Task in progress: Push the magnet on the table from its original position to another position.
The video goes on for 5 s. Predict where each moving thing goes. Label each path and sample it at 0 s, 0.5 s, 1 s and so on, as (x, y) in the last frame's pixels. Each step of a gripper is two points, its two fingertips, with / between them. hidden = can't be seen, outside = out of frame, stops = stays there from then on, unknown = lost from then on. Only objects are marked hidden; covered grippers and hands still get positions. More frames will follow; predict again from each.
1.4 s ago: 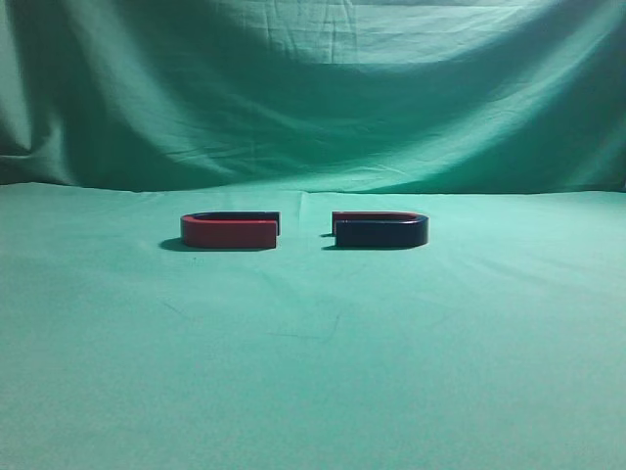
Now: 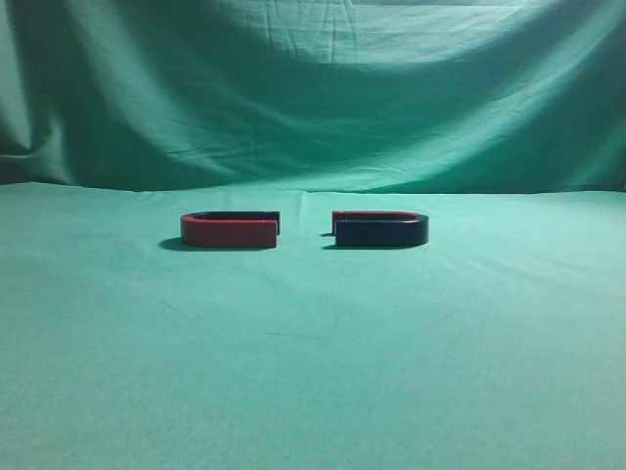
red and dark blue horseshoe magnet: (379, 229) (379, 229) (379, 229) (379, 229) (379, 229) (373, 229) (341, 229) (322, 229) stops
robot's right gripper: outside outside outside (562, 217)/(562, 217) (462, 218)/(462, 218) (424, 225)/(424, 225) (385, 218)/(385, 218) (373, 190)/(373, 190) (414, 57)/(414, 57) outside outside

